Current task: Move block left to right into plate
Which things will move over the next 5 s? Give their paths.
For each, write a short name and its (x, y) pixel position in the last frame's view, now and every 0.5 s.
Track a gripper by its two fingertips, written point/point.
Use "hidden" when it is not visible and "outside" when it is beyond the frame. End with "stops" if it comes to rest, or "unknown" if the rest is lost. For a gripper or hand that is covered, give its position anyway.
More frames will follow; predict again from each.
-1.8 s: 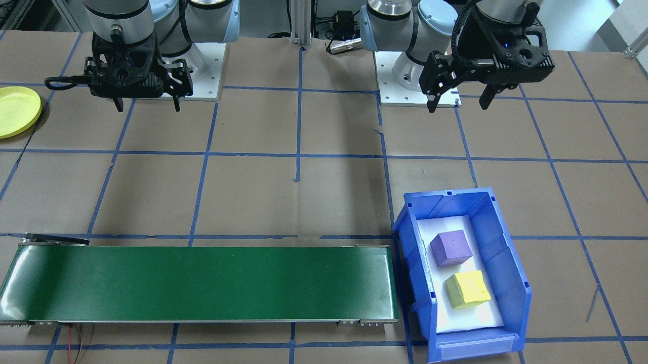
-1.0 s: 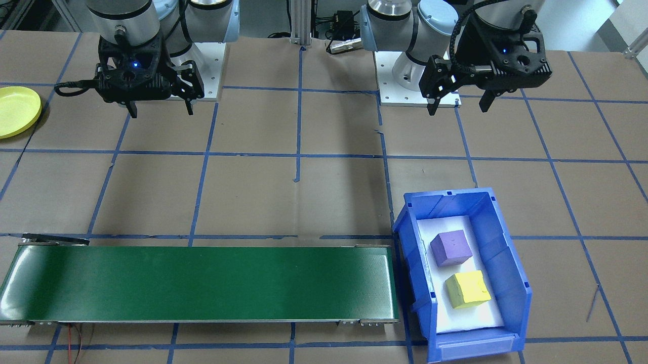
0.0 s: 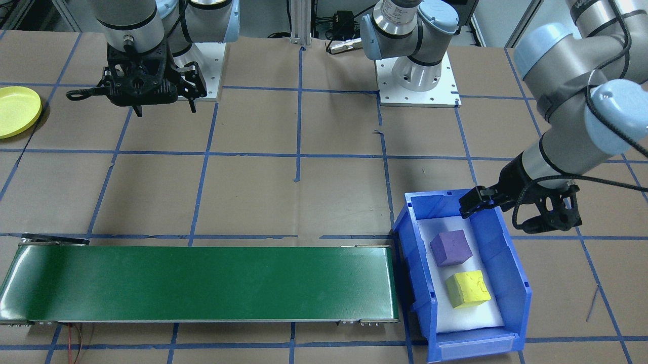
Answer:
purple cube: (452, 248) (452, 248) (452, 248) (453, 248) (453, 249) (445, 244) (425, 242) (388, 264) (357, 280) (342, 279) (326, 278)
robot's left gripper: (500, 208)/(464, 214) (487, 238)/(453, 244) (481, 242)/(448, 248) (464, 246)/(444, 249) (461, 251)/(448, 251) (476, 235)/(460, 235) (411, 241)/(392, 240) (394, 267)/(353, 265) (397, 266)/(353, 265) (454, 265)/(408, 270) (500, 280)/(460, 286)
robot's right gripper: (192, 109)/(143, 113) (197, 109)/(148, 114) (198, 109)/(149, 114) (197, 109)/(149, 114) (197, 109)/(149, 114) (197, 110)/(149, 115) (197, 110)/(149, 115) (197, 110)/(148, 115) (197, 110)/(149, 115) (213, 148)/(167, 155) (244, 223)/(201, 230)

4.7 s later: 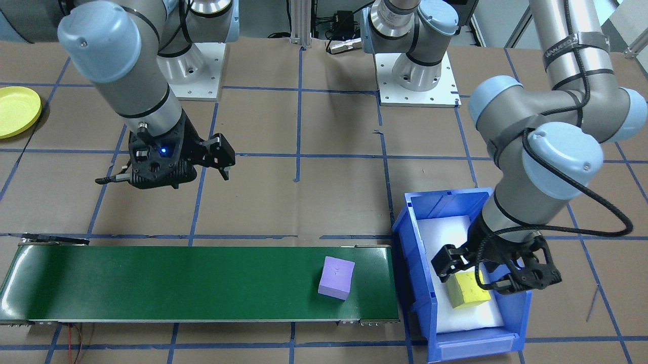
purple cube: (336, 278) (320, 278) (303, 278) (286, 278) (268, 279) (253, 280) (235, 281) (214, 280) (136, 267) (48, 252) hidden
yellow cube: (468, 289) (470, 290) (472, 291) (462, 285) (414, 262) (379, 264) (359, 274) (346, 273) (333, 273) (319, 273) (301, 273)
robot's left gripper: (483, 270)/(440, 278) (497, 283)/(458, 289) (471, 286)/(459, 288) (479, 279)/(467, 281) (433, 242)/(418, 242) (383, 264)/(359, 262) (387, 269)/(345, 265) (408, 241)/(361, 238) (461, 157)/(409, 156) (485, 107)/(435, 109) (495, 105)/(446, 109)
robot's right gripper: (225, 175)/(180, 183) (254, 249)/(212, 254) (260, 270)/(220, 274) (260, 273)/(221, 273) (260, 277)/(221, 272) (260, 278)/(221, 274) (259, 279)/(223, 275) (233, 280)/(208, 279) (154, 264)/(127, 268) (31, 239)/(1, 247) outside

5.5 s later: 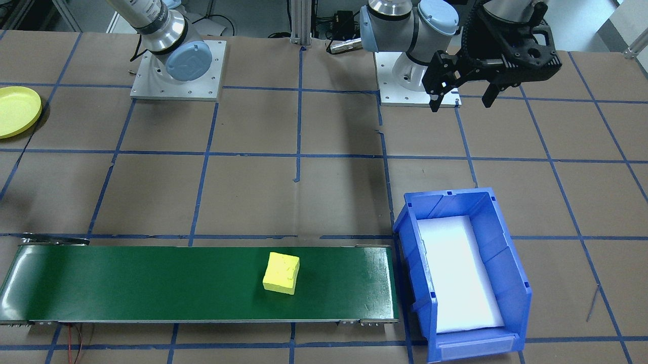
yellow cube: (281, 273) (265, 273) (248, 273) (231, 273) (215, 273) (202, 273) (190, 273) (177, 273) (132, 268) (60, 258) hidden
robot's right gripper: outside outside outside outside (31, 217)/outside (127, 242)/(78, 250) (162, 270)/(121, 269) (175, 279)/(140, 274) (168, 278)/(155, 277) (105, 266)/(88, 269) outside

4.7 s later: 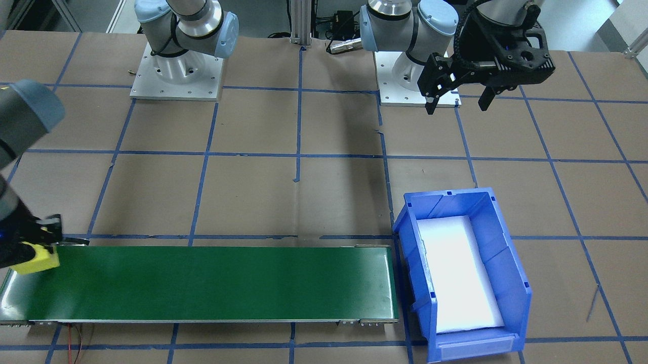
yellow cube: (33, 255) hidden hidden hidden (1, 118) stops
robot's right gripper: (55, 254)/(36, 259) outside outside outside (5, 110)/outside outside (1, 160)/outside (28, 183)/outside (74, 188)/(23, 200) (126, 164)/(72, 173) (152, 126)/(96, 134)

